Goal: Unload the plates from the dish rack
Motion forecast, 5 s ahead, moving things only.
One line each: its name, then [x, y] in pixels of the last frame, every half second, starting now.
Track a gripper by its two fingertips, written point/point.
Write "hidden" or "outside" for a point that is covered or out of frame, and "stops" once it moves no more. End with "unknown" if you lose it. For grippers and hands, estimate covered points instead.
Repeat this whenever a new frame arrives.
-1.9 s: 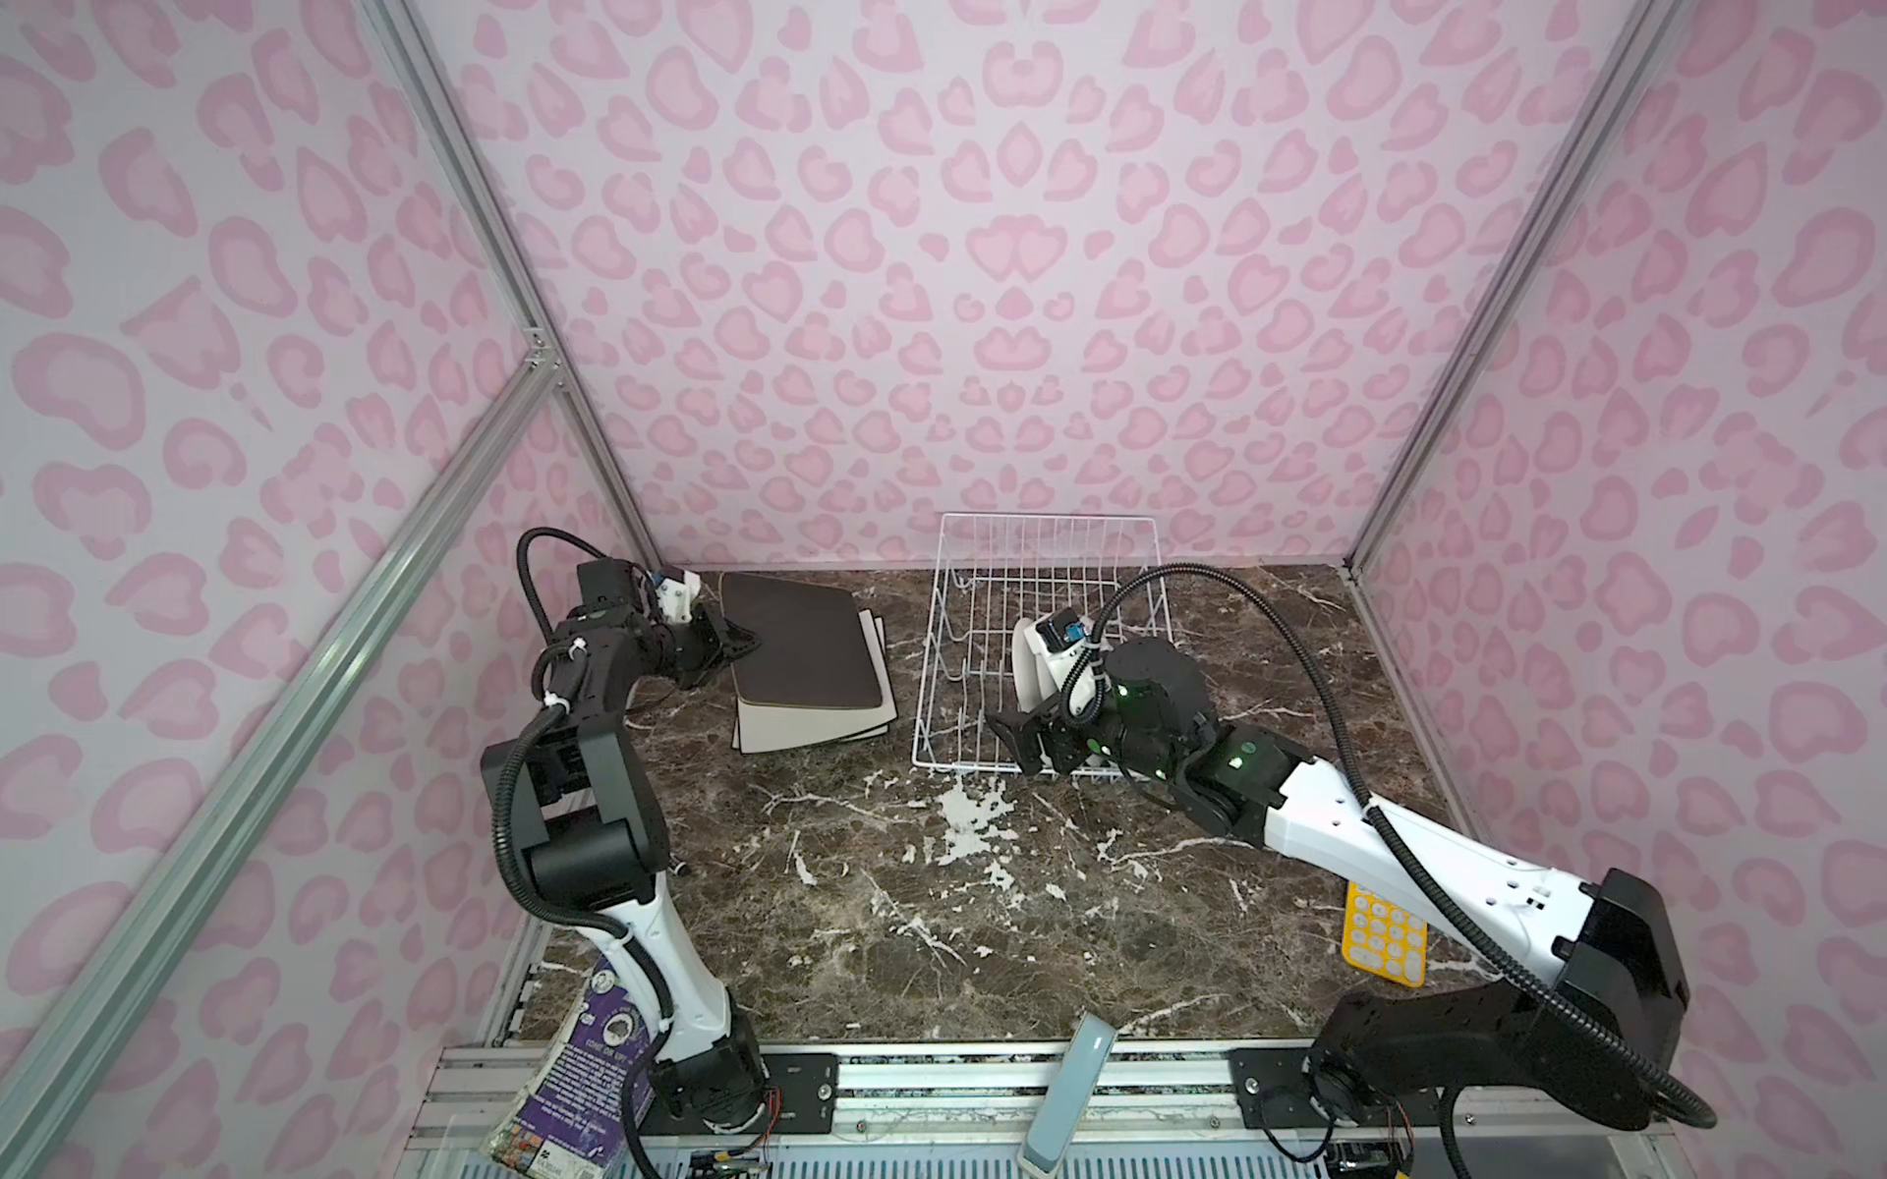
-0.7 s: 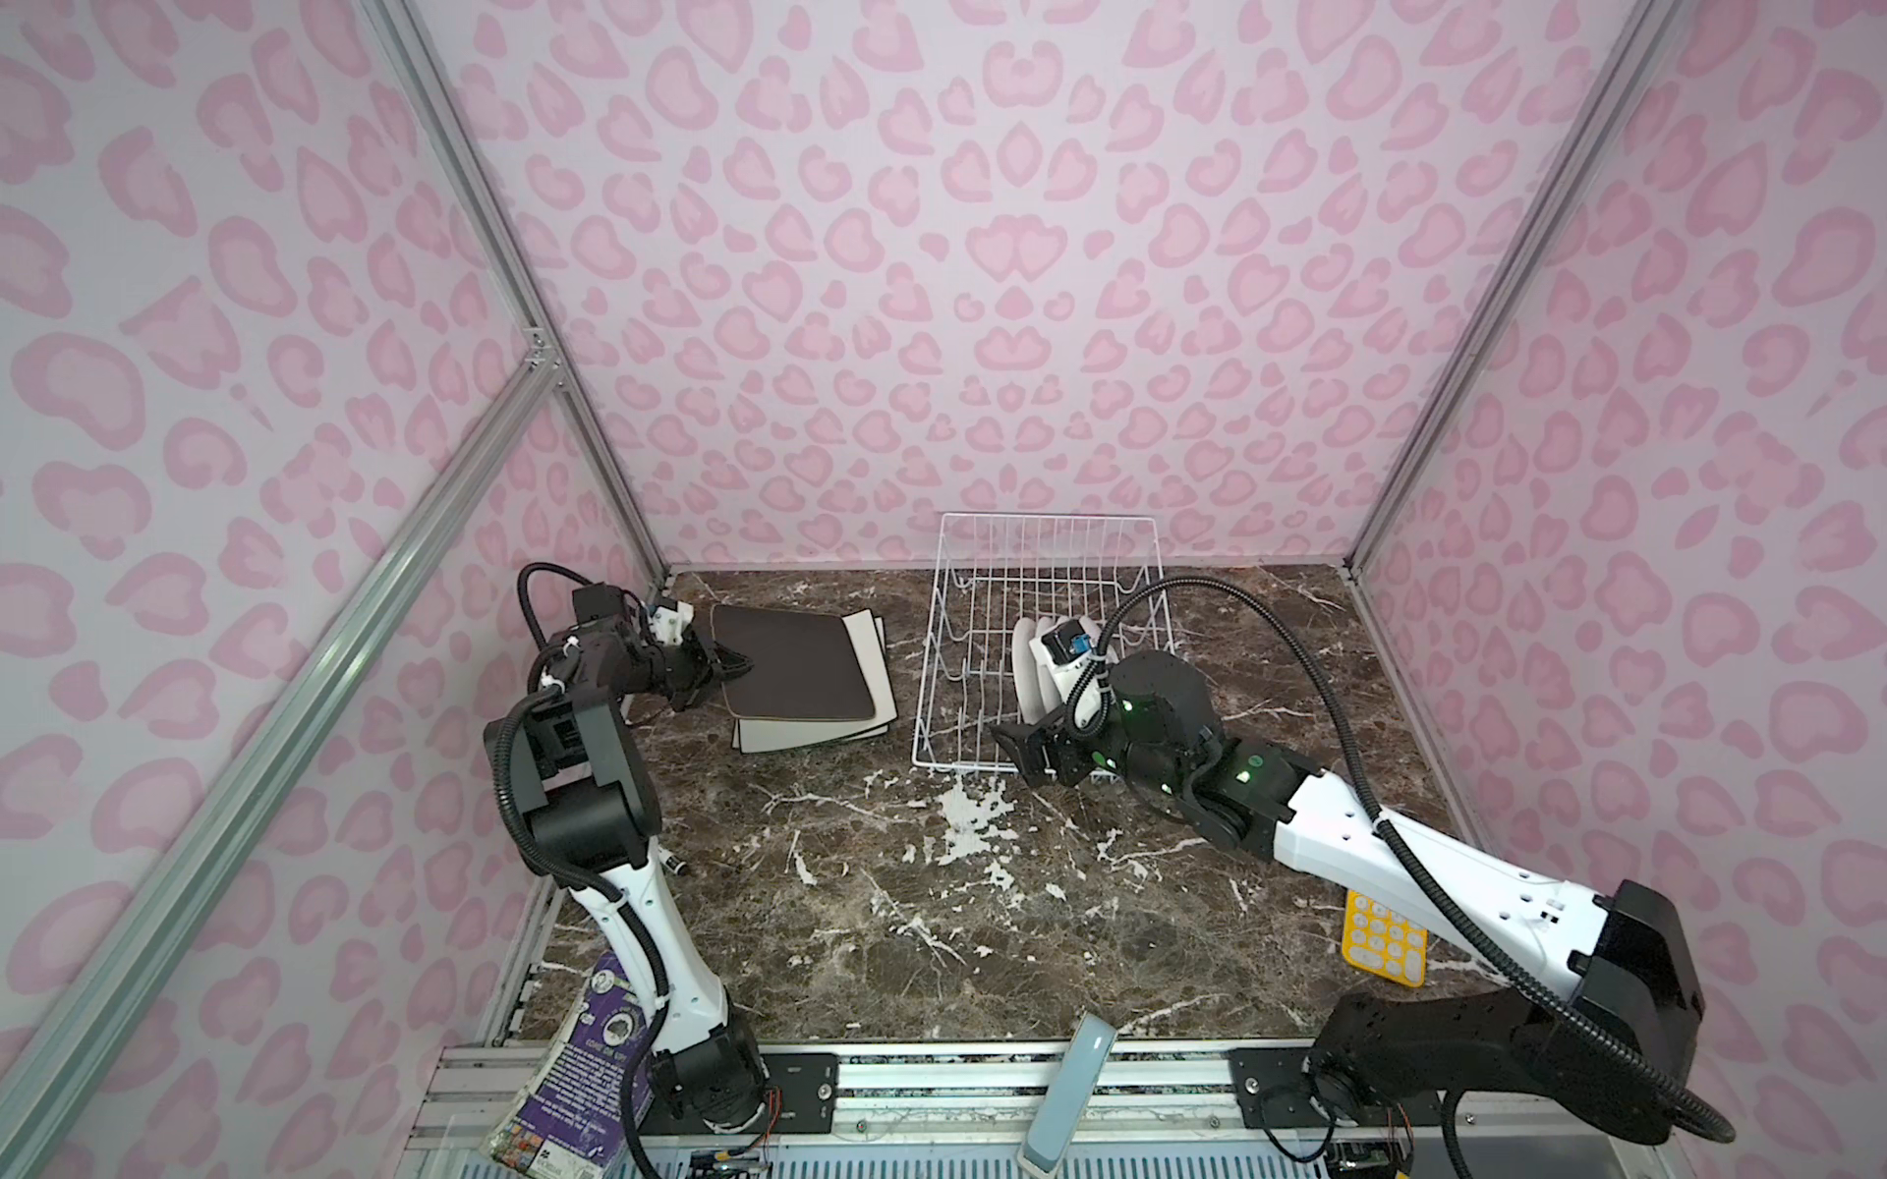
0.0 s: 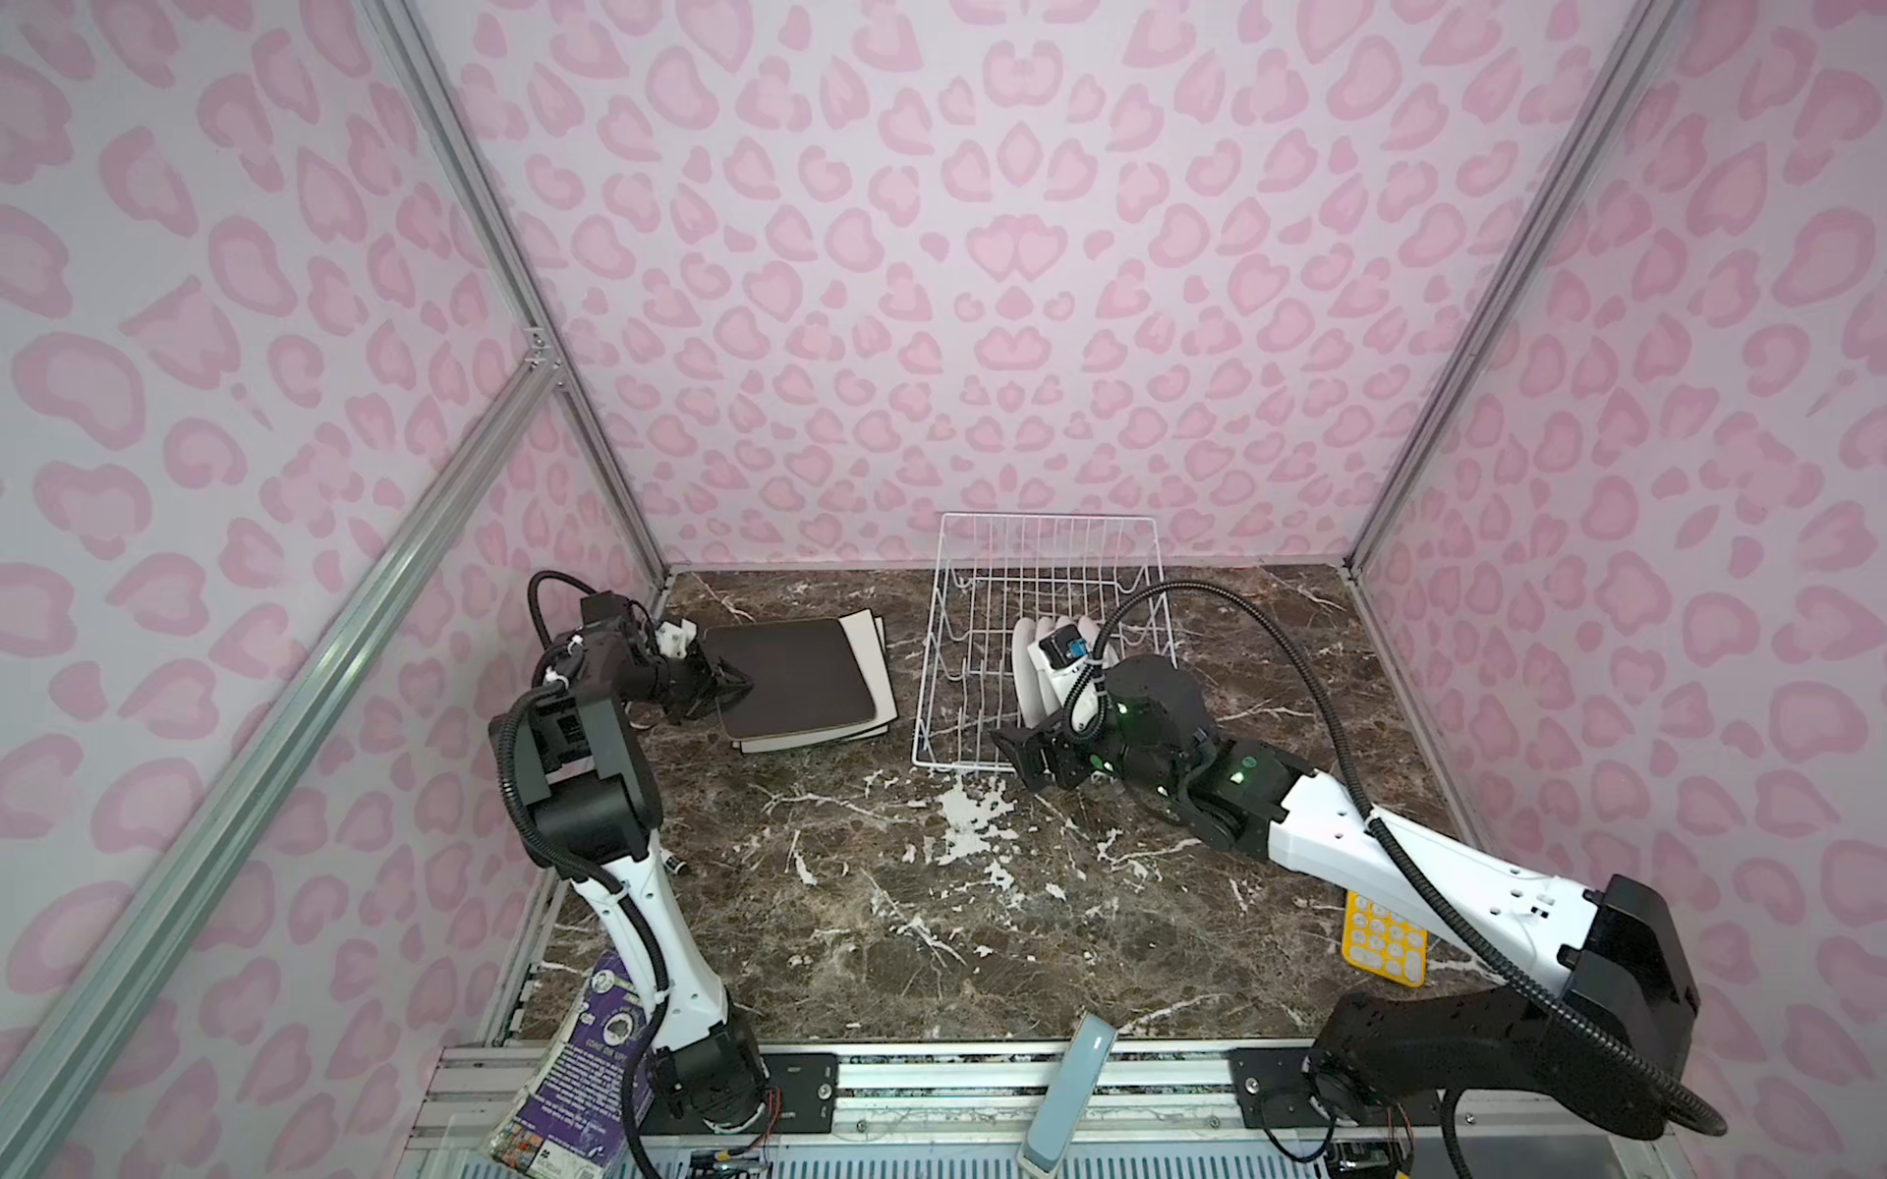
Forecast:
robot's left gripper: [740, 685]/[748, 676] [734, 691]/[745, 679] [735, 692]/[747, 678] [736, 693]/[751, 673] [728, 676]/[749, 652] [734, 607]/[764, 586] [816, 584]/[854, 570] [914, 615]/[955, 610] [987, 650]/[1021, 648] [1007, 666]/[1027, 664] [1024, 668]/[1035, 666]
robot's right gripper: [993, 735]/[1055, 690] [991, 736]/[1052, 691] [990, 736]/[1051, 691] [989, 737]/[1050, 691] [994, 730]/[1058, 685] [1017, 707]/[1088, 665] [1042, 719]/[1113, 676] [1075, 740]/[1144, 682] [1107, 737]/[1177, 688] [1103, 728]/[1174, 692] [1095, 727]/[1165, 694]

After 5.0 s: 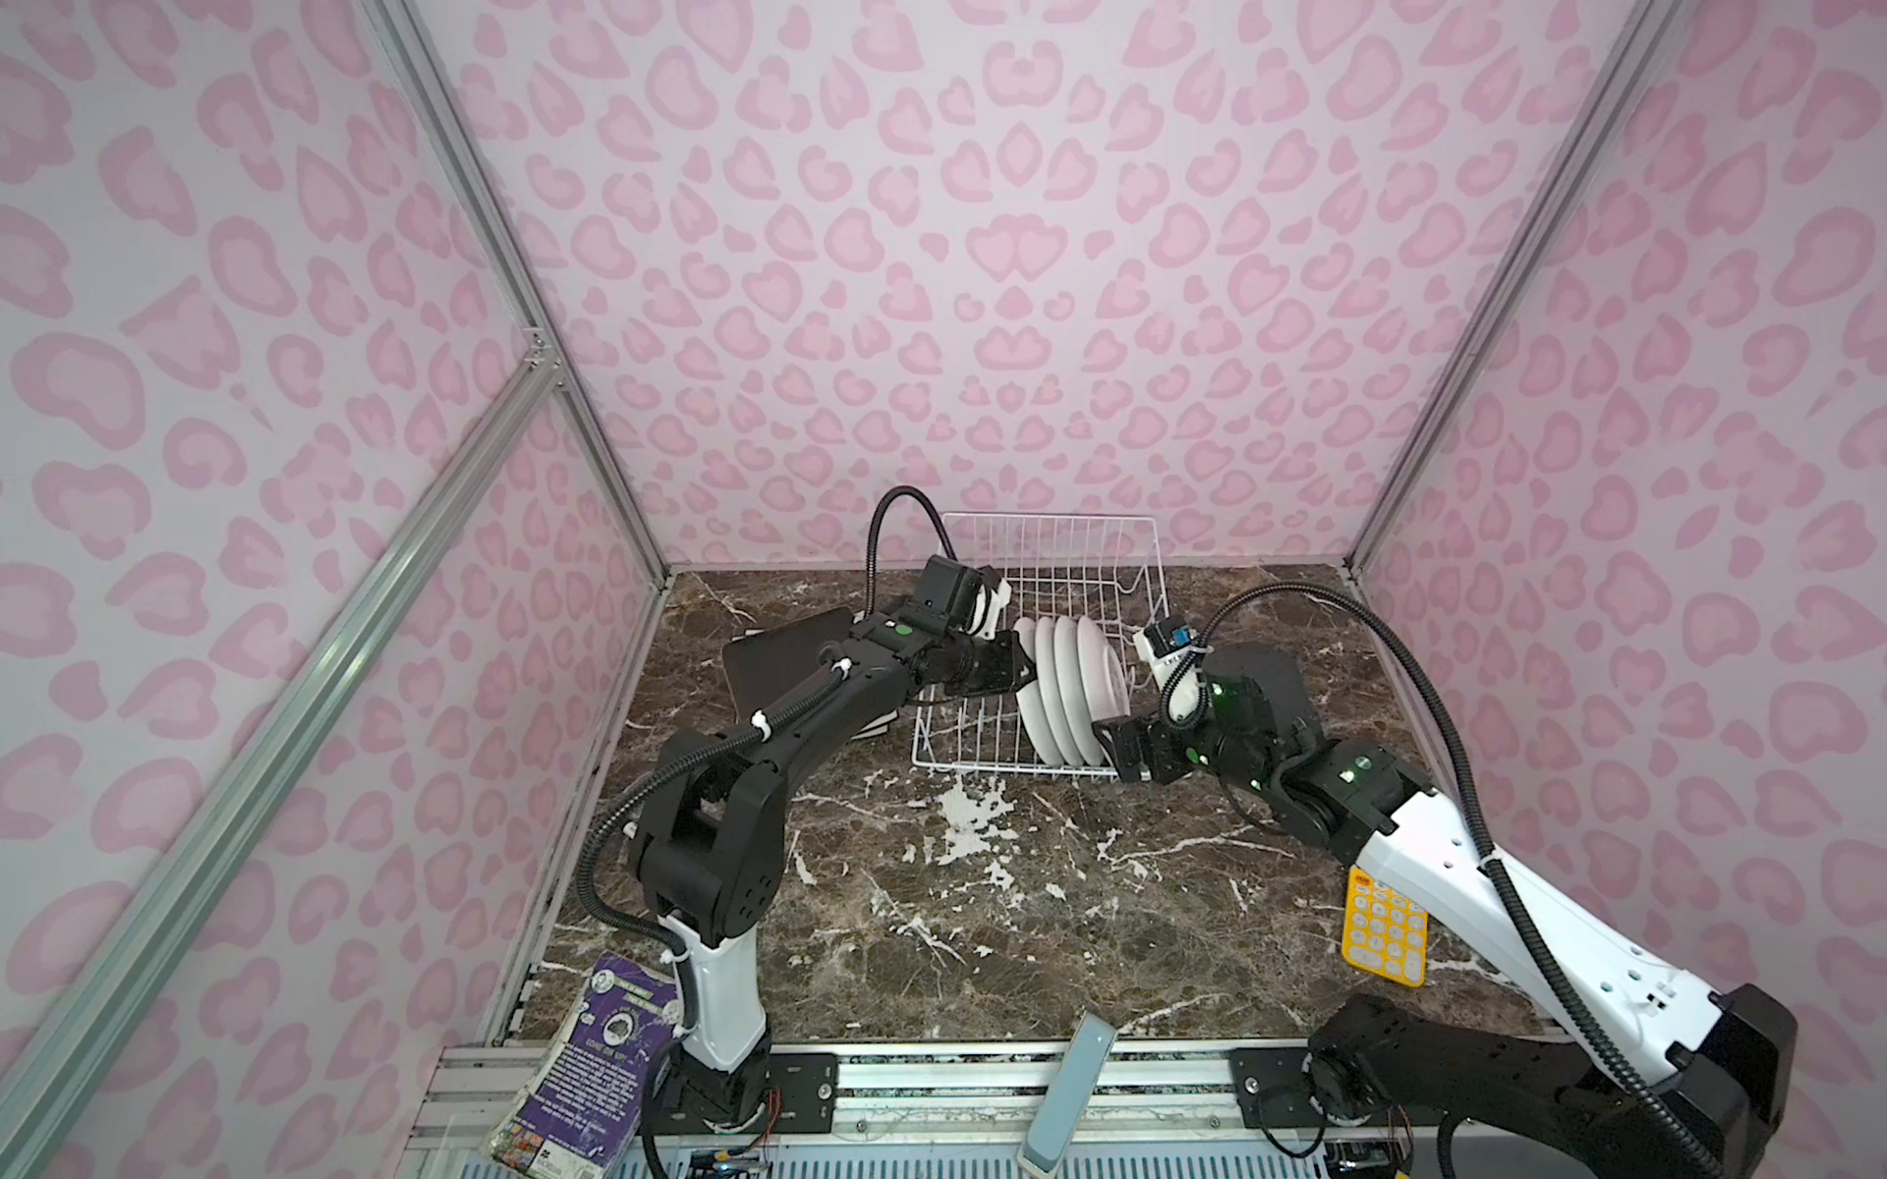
white plate with orange sunburst: [1035, 693] [1037, 691] [1041, 690] [1041, 690] [1041, 687] [1038, 672] [1030, 654] [1017, 632] [988, 598] [976, 582] [1000, 609]
robot's left gripper: [1024, 668]/[1035, 666] [1034, 674]/[1041, 672] [1047, 673]/[1049, 672] [1048, 675]/[1050, 674] [1048, 668]/[1050, 667] [1043, 657]/[1045, 656] [1036, 643]/[1039, 643] [1017, 625]/[1019, 625] [995, 612]/[998, 613] [961, 623]/[964, 625] [981, 655]/[983, 658]
robot's right gripper: [1095, 727]/[1165, 694] [1095, 722]/[1166, 690] [1099, 726]/[1170, 694] [1099, 726]/[1170, 696] [1098, 718]/[1170, 689] [1100, 716]/[1173, 689] [1101, 710]/[1175, 686] [1103, 707]/[1178, 686] [1106, 694]/[1182, 678] [1112, 671]/[1186, 668] [1109, 639]/[1178, 645]

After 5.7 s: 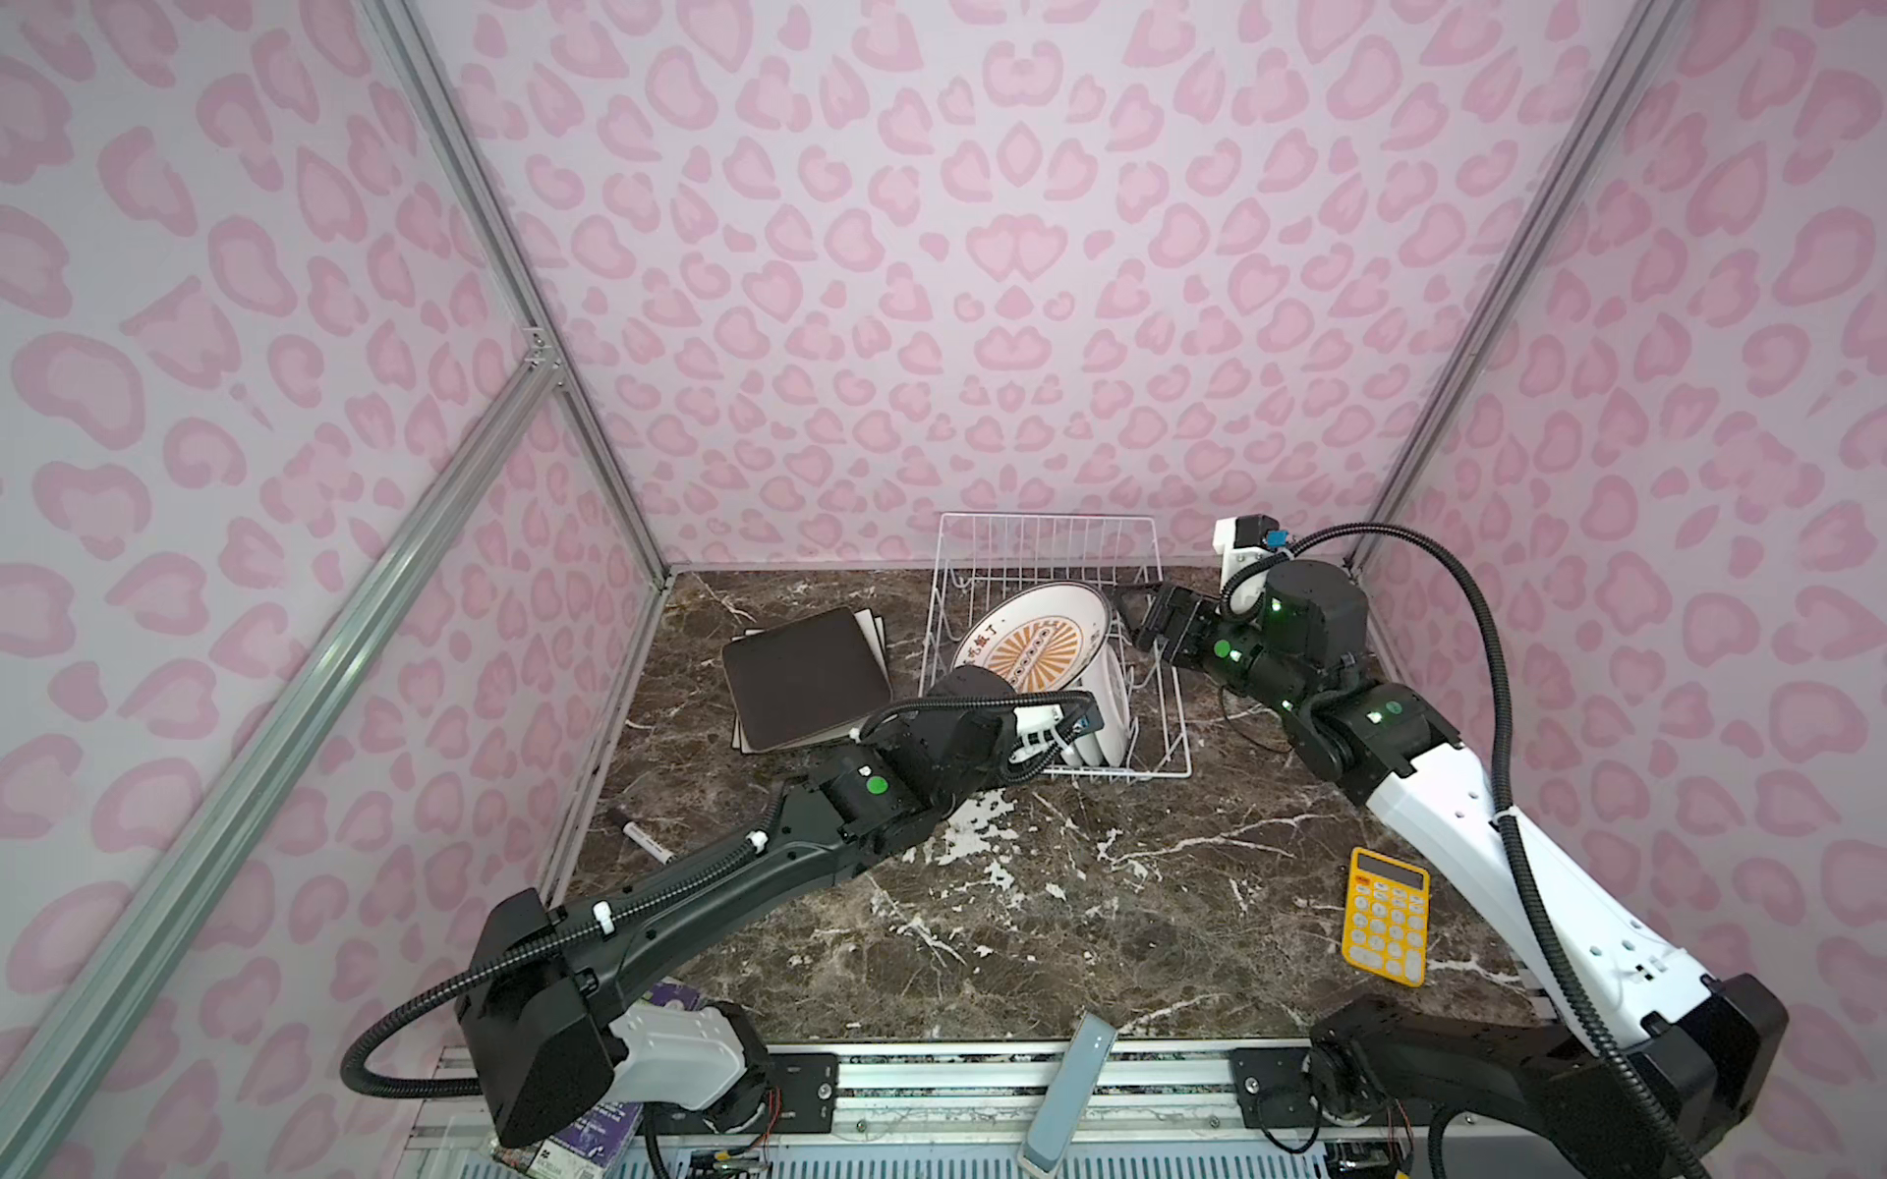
white plate with orange sunburst: [1032, 646] [1038, 650] [1039, 647] [1042, 640] [1050, 631] [1077, 631] [1091, 632] [1084, 636] [1077, 639] stops
robot's left gripper: [1027, 697]/[1028, 700] [1036, 699]/[1037, 702] [1035, 696]/[1036, 699] [1031, 673]/[1037, 693] [1026, 657]/[1049, 706] [1012, 628]/[1062, 682] [949, 583]/[1015, 615] [962, 609]/[1008, 610] [995, 636]/[1030, 630] [1013, 645]/[1031, 639] [1022, 640]/[1024, 639]
robot's right gripper: [1114, 592]/[1168, 608] [1086, 614]/[1116, 627] [1087, 632]/[1095, 637] [1088, 627]/[1091, 629] [1105, 619]/[1108, 622] [1144, 615]/[1147, 618] [1150, 625]/[1152, 627] [1140, 631]/[1142, 634] [1129, 631]/[1132, 634] stops

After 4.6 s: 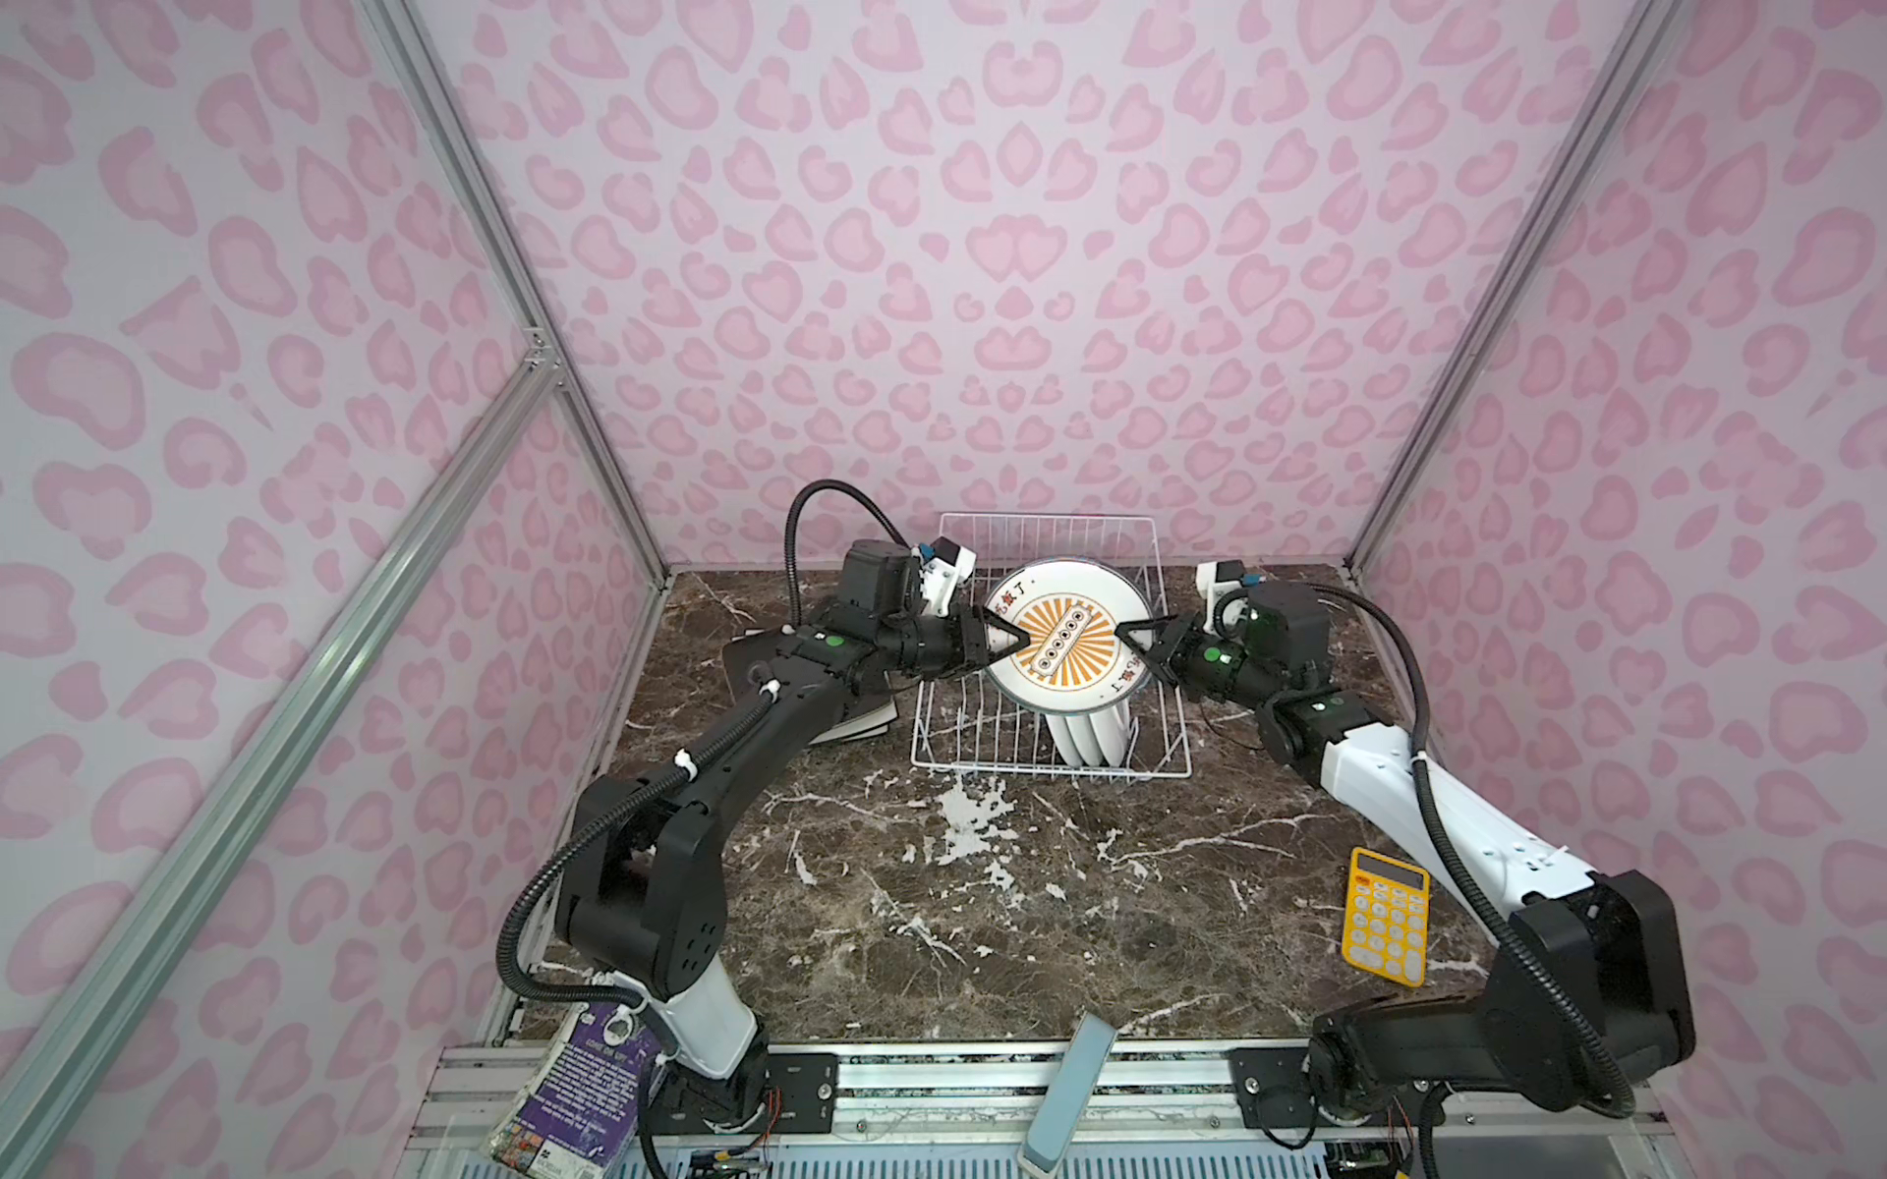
white plate with orange sunburst: [1067, 637] [1067, 631] [1073, 631] [1067, 623] [1053, 629] [1033, 645] [1010, 716] [985, 800] [975, 868] [974, 886] [976, 889]
robot's left gripper: [1015, 645]/[1030, 639] [1023, 638]/[1024, 637] [1024, 632]/[1026, 631] [1019, 623]/[1021, 622] [1008, 614]/[1010, 613] [981, 645]/[984, 644] [957, 703]/[959, 703] [936, 792]/[938, 792] [926, 864]/[929, 863] [929, 872]/[932, 871] [929, 877]/[943, 871]
robot's right gripper: [1117, 629]/[1119, 632] [1118, 625]/[1120, 628] [1122, 626]/[1131, 636] [1141, 618]/[1173, 635] [1157, 644]/[1217, 652] [1106, 710]/[1171, 671] [1067, 772]/[1122, 705] [1071, 797]/[1124, 726] [1074, 810]/[1126, 740] [1071, 818]/[1122, 749] [1069, 823]/[1118, 755]

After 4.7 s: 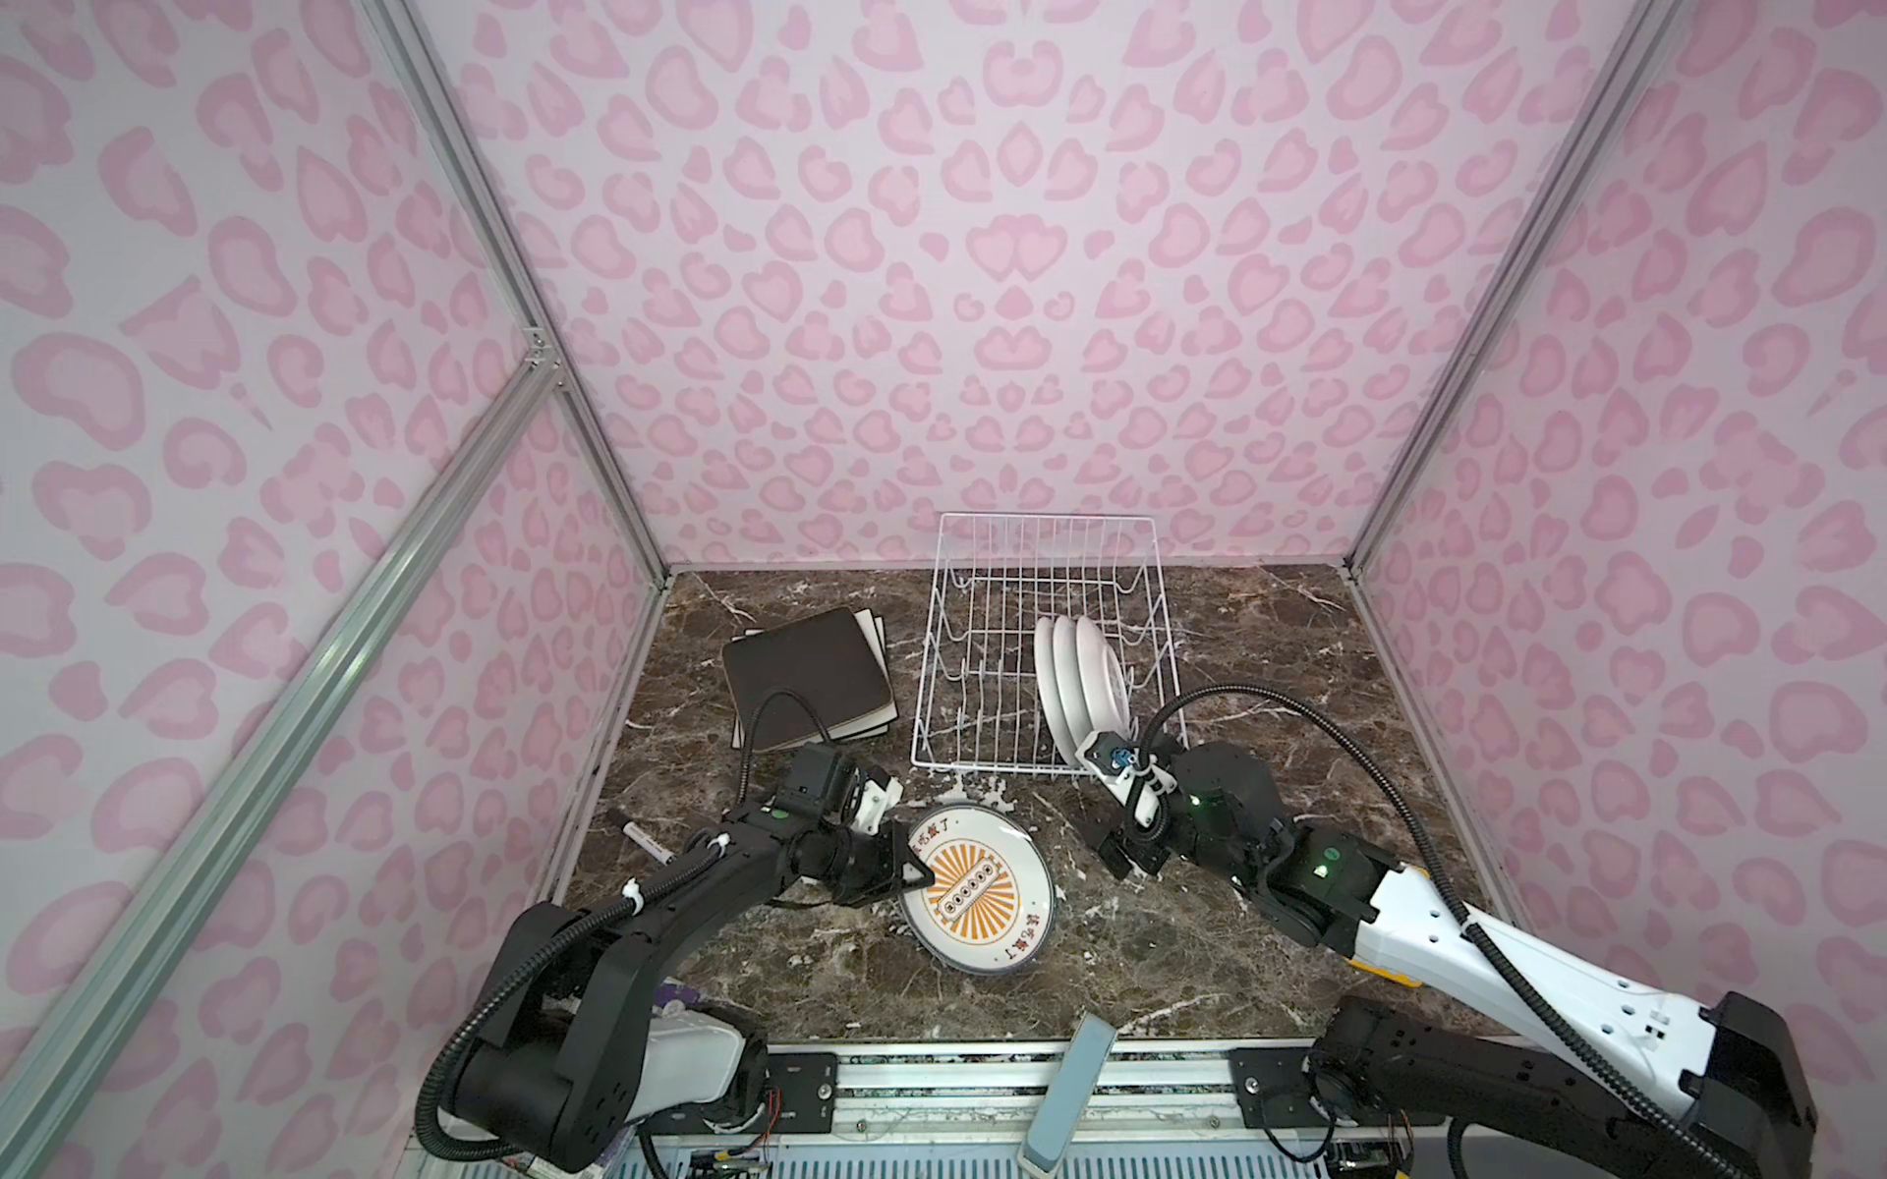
robot's left gripper: [932, 876]/[935, 875] [924, 878]/[944, 869] [908, 869]/[947, 854] [886, 837]/[934, 824] [871, 764]/[924, 759] [889, 700]/[940, 701] [946, 664]/[993, 666] [990, 661]/[1023, 658] [1009, 672]/[1030, 668] [1016, 663]/[1038, 659] [1034, 666]/[1055, 661]
robot's right gripper: [1071, 820]/[1121, 751] [1067, 822]/[1117, 753] [1069, 819]/[1120, 751] [1069, 816]/[1120, 750] [1070, 807]/[1124, 742] [1089, 779]/[1153, 722] [1132, 749]/[1207, 711] [1136, 753]/[1210, 717] stops

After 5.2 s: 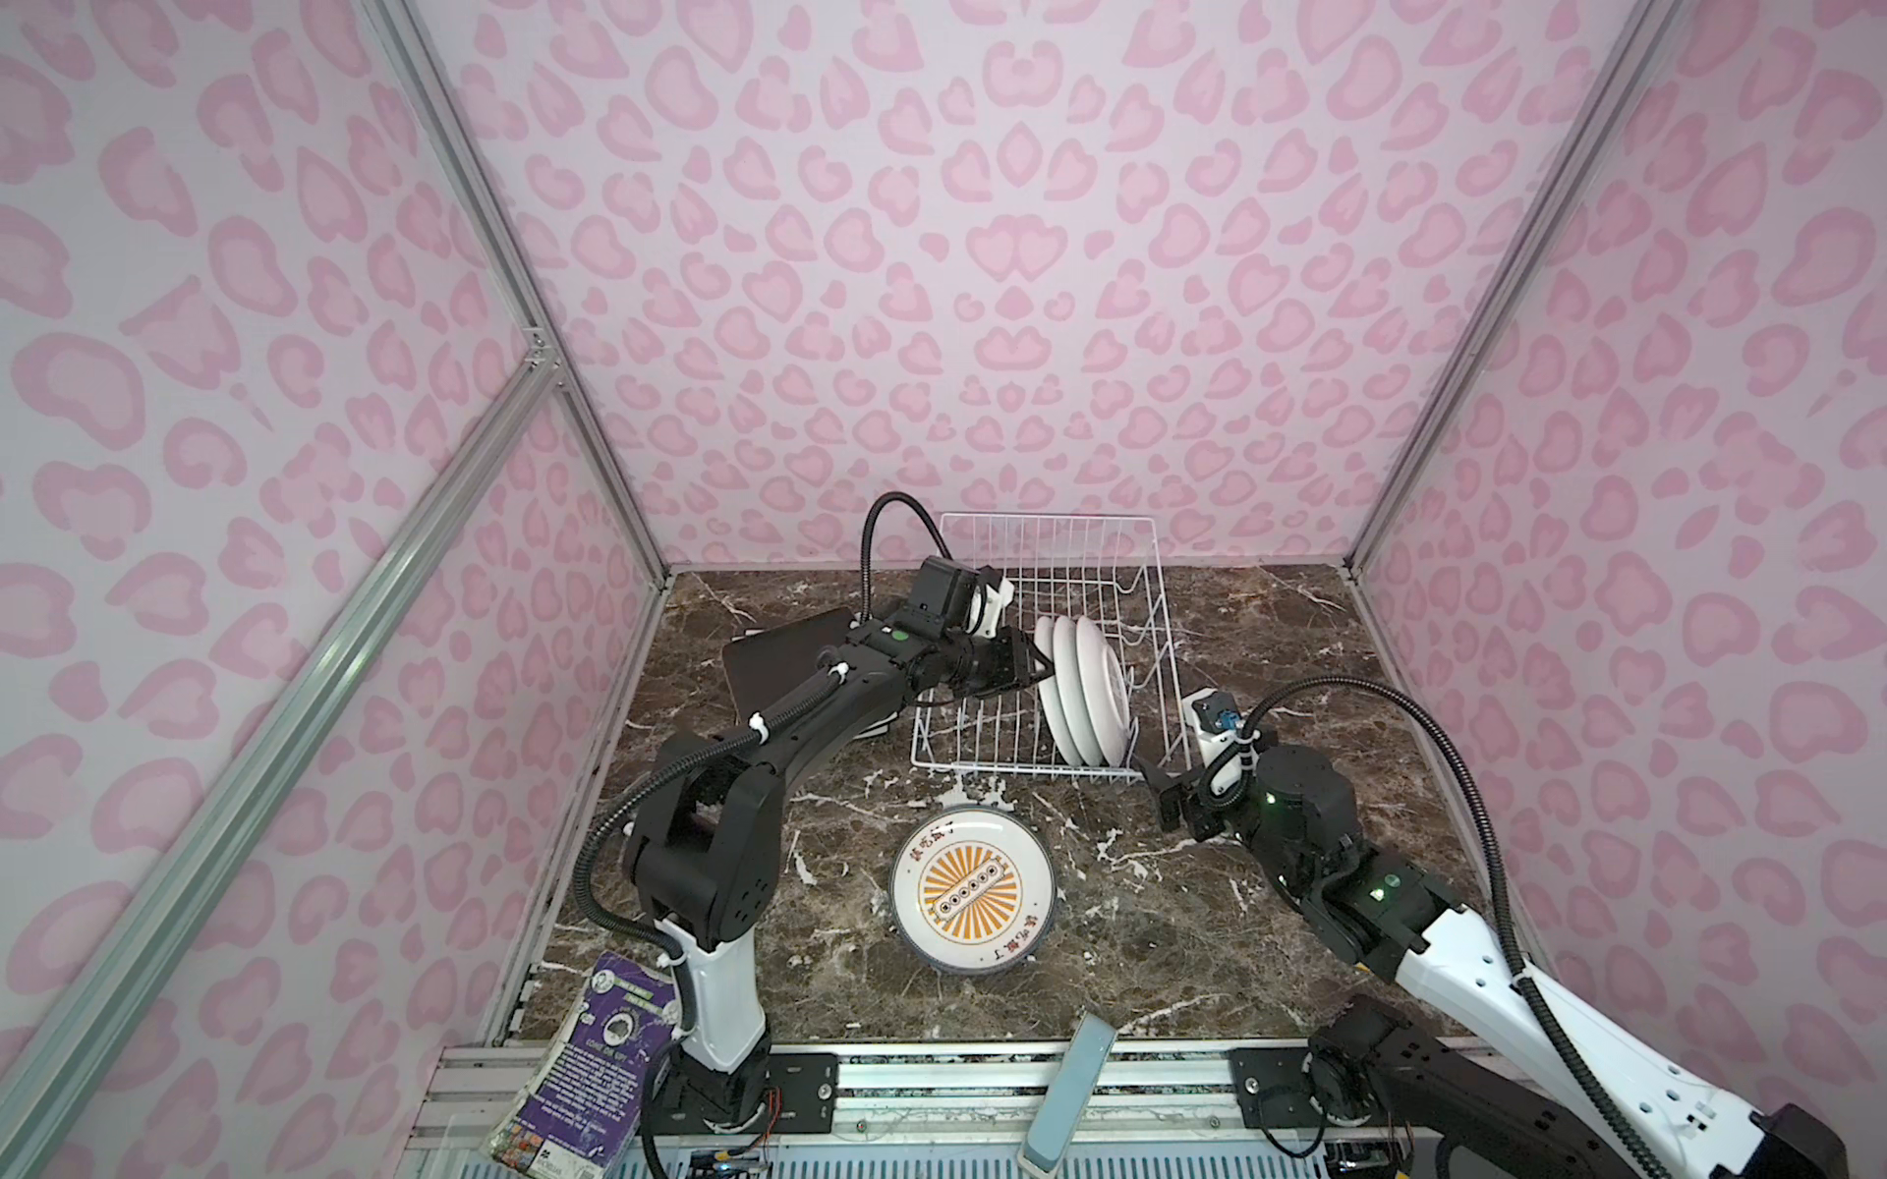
white round plate: [1056, 690] [1064, 687] [1070, 684] [1070, 684] [1070, 684] [1070, 682] [1068, 677] [1065, 664] [1053, 649] [1036, 637] [1005, 625]
robot's left gripper: [1035, 670]/[1055, 665] [1053, 670]/[1065, 666] [1058, 676]/[1067, 673] [1058, 671]/[1067, 667] [1069, 669]/[1073, 667] [1074, 662]/[1076, 661] [1070, 656]/[1072, 656] [1067, 648]/[1069, 647] [1058, 636]/[1060, 635] [1040, 625]/[1041, 625] [998, 614]/[1000, 613]

